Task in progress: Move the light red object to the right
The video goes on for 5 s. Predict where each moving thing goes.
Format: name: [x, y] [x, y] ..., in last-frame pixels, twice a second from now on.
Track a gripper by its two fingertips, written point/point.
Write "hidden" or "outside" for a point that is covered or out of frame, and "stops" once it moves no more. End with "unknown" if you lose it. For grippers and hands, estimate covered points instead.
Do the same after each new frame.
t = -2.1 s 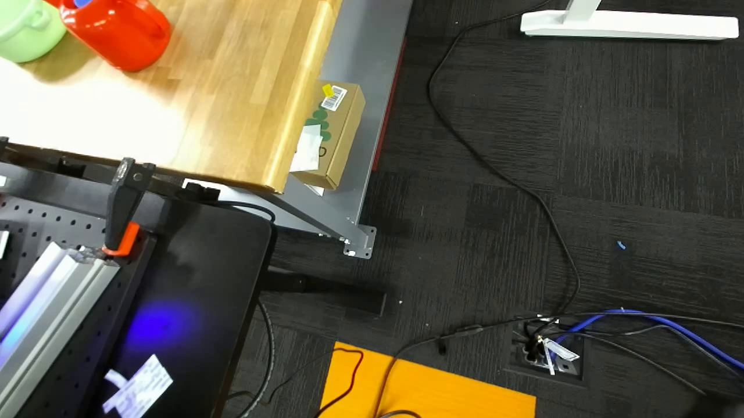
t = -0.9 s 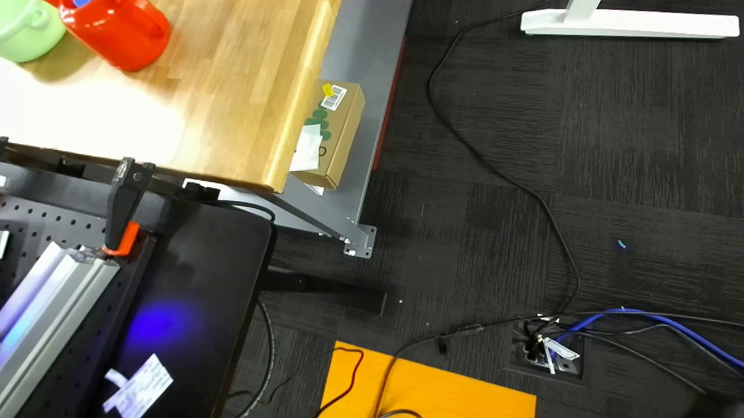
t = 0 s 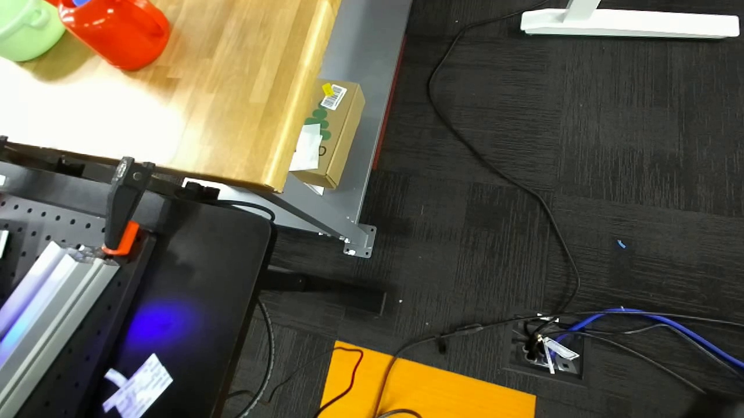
black two-finger gripper: outside outside outside outside outside outside [135, 17]/[149, 0] [140, 31]/[156, 0] [141, 28]/[157, 0] [142, 34]/[158, 0] [138, 34]/[153, 0]

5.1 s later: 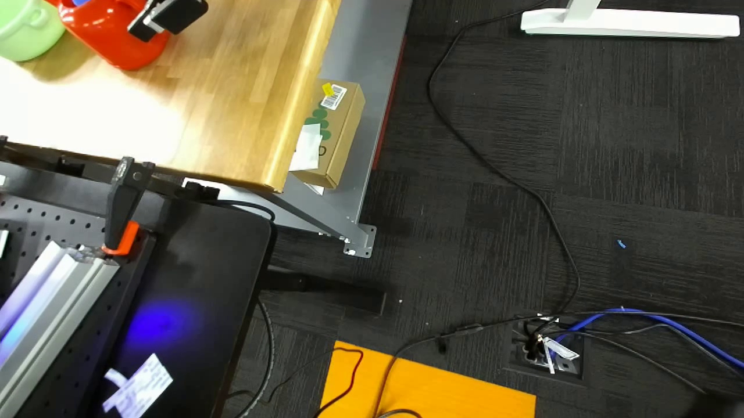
red toy pitcher: [112, 23] [109, 24] [107, 24] [98, 27] [87, 30] [79, 30] [79, 28] [95, 27] [112, 26] [118, 16] [146, 9]
black two-finger gripper: [137, 34]/[151, 0] [136, 28]/[146, 5] [135, 22]/[140, 10] [125, 25]/[130, 14] [113, 29]/[119, 19] [101, 32]/[107, 21] [96, 33]/[103, 23] [112, 35]/[118, 25] [128, 37]/[134, 27] [132, 28]/[138, 18] [157, 20]/[163, 10]

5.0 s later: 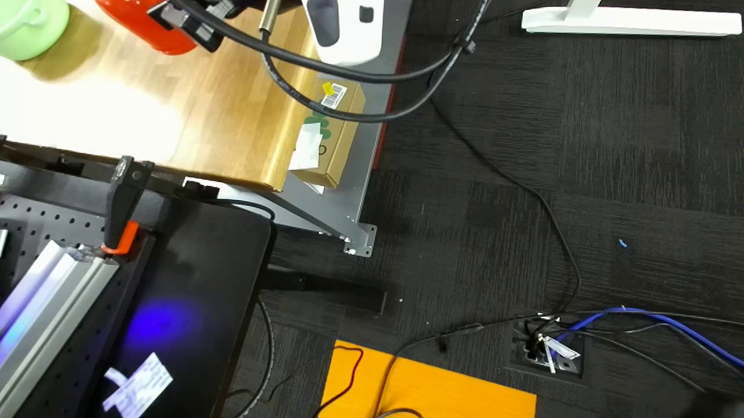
red toy pitcher: [146, 9] [176, 26] [196, 36] [206, 38] [209, 37] [212, 34] [229, 31] [246, 28] [256, 26] stops
black two-finger gripper: [157, 20]/[163, 10] [188, 44]/[194, 34] [210, 60]/[216, 49] [211, 66]/[225, 44] [201, 73]/[227, 27] [196, 88]/[231, 18] [211, 115]/[247, 40] [227, 142]/[263, 61] [236, 158]/[273, 74] stops

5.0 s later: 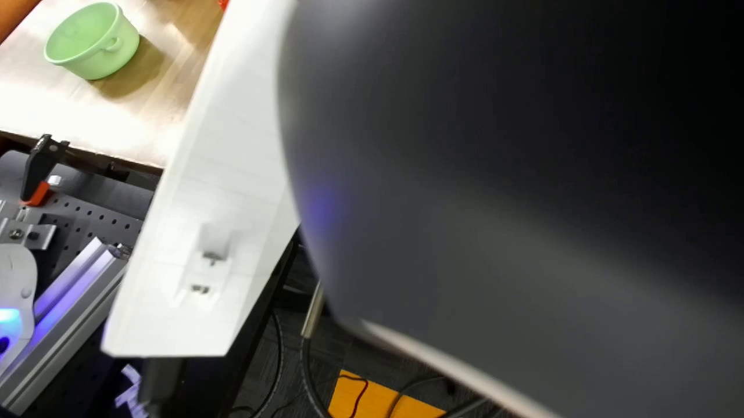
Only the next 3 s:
red toy pitcher: [256, 26] [256, 26] hidden hidden hidden hidden [235, 28]
black two-finger gripper: [236, 158]/[273, 74] [236, 158]/[273, 74] [215, 189]/[247, 101] [203, 198]/[233, 109] [195, 199]/[224, 110] [194, 189]/[222, 102] [193, 183]/[221, 98]

